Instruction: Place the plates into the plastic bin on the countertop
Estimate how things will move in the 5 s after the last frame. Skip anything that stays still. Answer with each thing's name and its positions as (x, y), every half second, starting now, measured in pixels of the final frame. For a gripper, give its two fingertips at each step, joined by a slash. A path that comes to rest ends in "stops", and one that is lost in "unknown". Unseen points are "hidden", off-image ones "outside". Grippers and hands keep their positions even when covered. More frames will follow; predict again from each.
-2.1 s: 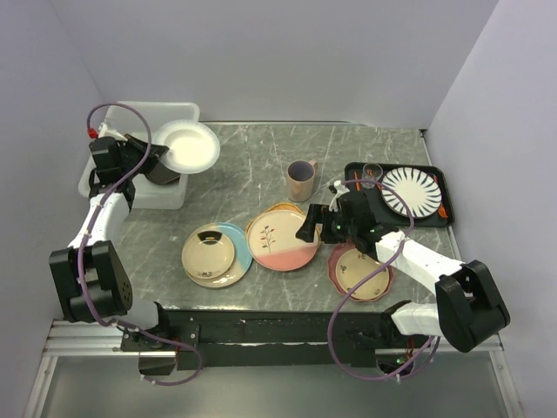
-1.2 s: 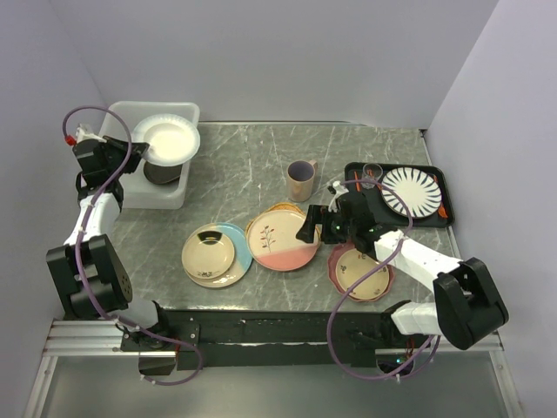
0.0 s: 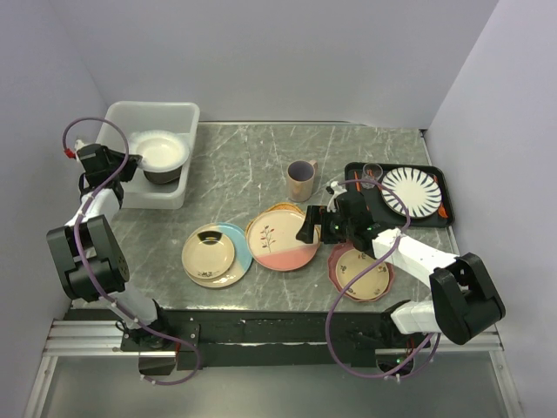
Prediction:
white plate: (158, 151) (155, 154) (157, 165) (157, 167) (158, 166) (160, 163) stops
robot's left gripper: (138, 157)/(139, 156) (132, 160)/(133, 159) (138, 171)/(138, 170) (137, 169)/(139, 164) (134, 171)/(139, 156) (126, 177)/(137, 153) (120, 164)/(132, 140) (150, 149)/(167, 130) (187, 159)/(207, 145) (231, 200)/(253, 192) (236, 223)/(259, 216)

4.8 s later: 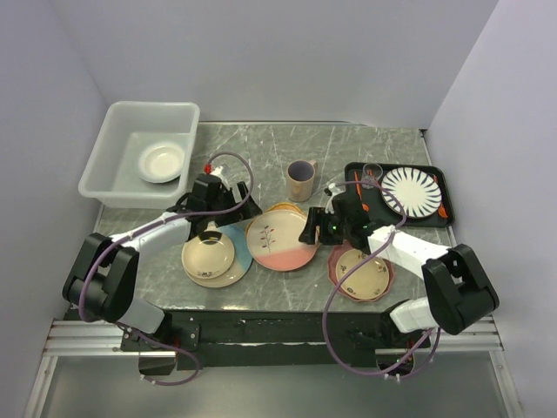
robot's left gripper: (238, 218)/(260, 211) (234, 223)/(257, 217) (234, 234)/(257, 227) (241, 236)/(259, 231) (249, 244)/(259, 241) (251, 239)/(258, 237) (261, 234)/(267, 232) stops
robot's right gripper: (299, 238)/(317, 239) (306, 242)/(312, 242) (306, 239)/(306, 239) (307, 238)/(307, 238) (310, 238)/(310, 238) (313, 238)/(313, 238) (313, 238)/(313, 238) (313, 239)/(313, 239) (300, 234)/(315, 235) stops

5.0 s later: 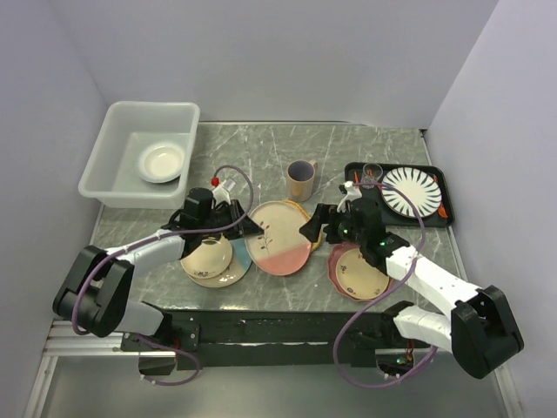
cream and pink plate with twig motif: (278, 238) (256, 210) (230, 180) (213, 163) (200, 153) (178, 138) (156, 132) (146, 133) (143, 135) (142, 140) (147, 148)
robot's left gripper: (260, 231)/(262, 230) (242, 206)/(244, 205) (210, 179)/(212, 177) (193, 167)/(194, 165) (182, 161)/(182, 159) (162, 147)/(162, 144) (143, 142)/(142, 139) (131, 145)/(131, 142) (129, 147)/(129, 144) (128, 150)/(129, 147) (137, 158)/(137, 155)

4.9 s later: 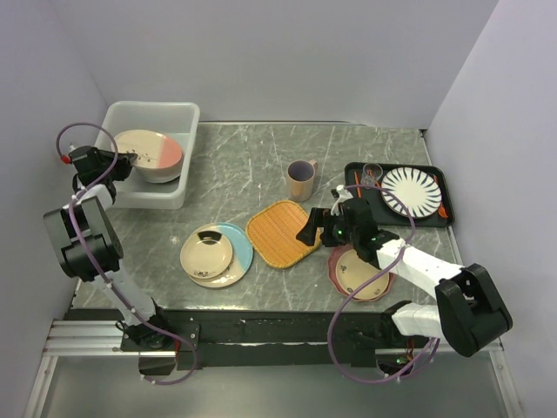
cream and pink plate with twig motif: (146, 149) (152, 146) (153, 147) (153, 152) (153, 156) stops
robot's left gripper: (134, 157)/(135, 154) (141, 152)/(142, 149) (141, 152)/(142, 150) (137, 167)/(142, 155) (131, 179)/(143, 155) (124, 159)/(139, 136) (149, 154)/(169, 134) (201, 167)/(223, 156) (228, 186)/(251, 179) (233, 200)/(254, 193) (235, 211)/(257, 205)

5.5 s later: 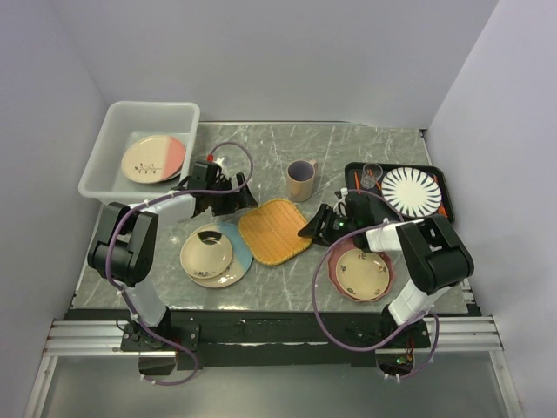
orange woven square plate: (275, 232) (274, 232) (277, 232) (279, 231) (282, 231) (282, 231) (282, 230) (284, 230) (285, 231) (282, 228) (272, 217)
robot's left gripper: (235, 211)/(257, 205) (235, 212)/(257, 206) (235, 214)/(257, 207) (247, 218)/(264, 212) (254, 220)/(265, 216) (259, 222)/(268, 218) (266, 222)/(267, 221) (266, 222)/(267, 221) (269, 222)/(270, 221) (266, 218)/(267, 218) (260, 210)/(261, 209)
robot's right gripper: (299, 233)/(308, 239) (306, 238)/(307, 240) (307, 236)/(309, 238) (310, 234)/(311, 236) (314, 234)/(314, 235) (314, 234)/(315, 236) (315, 234)/(315, 236) (315, 235)/(316, 237) (315, 232)/(318, 239) (314, 225)/(321, 237) (314, 224)/(323, 236)

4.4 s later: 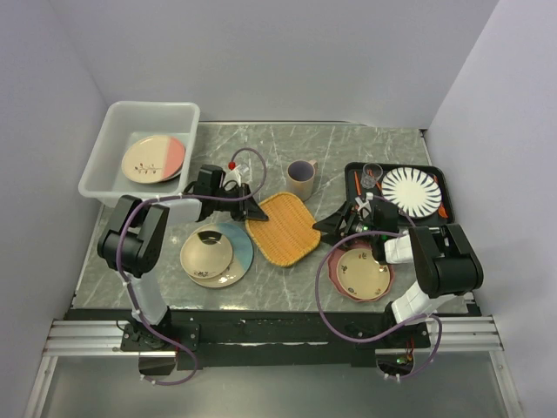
orange woven square plate: (283, 229) (273, 218) (263, 207) (256, 197) (251, 191) (244, 181) (227, 164) (202, 149) (183, 142) (169, 140) (157, 141)
robot's left gripper: (267, 219)/(268, 218) (261, 211)/(262, 210) (245, 200)/(246, 199) (235, 191)/(236, 191) (232, 188)/(233, 187) (226, 180)/(227, 179) (208, 165)/(209, 164) (180, 150)/(180, 149) (165, 151)/(165, 149) (151, 150)/(152, 148) (142, 151)/(142, 149)
robot's right gripper: (314, 225)/(321, 237) (314, 224)/(323, 236) (315, 224)/(325, 236) (321, 222)/(336, 233) (321, 223)/(340, 232) (324, 223)/(347, 231) stops

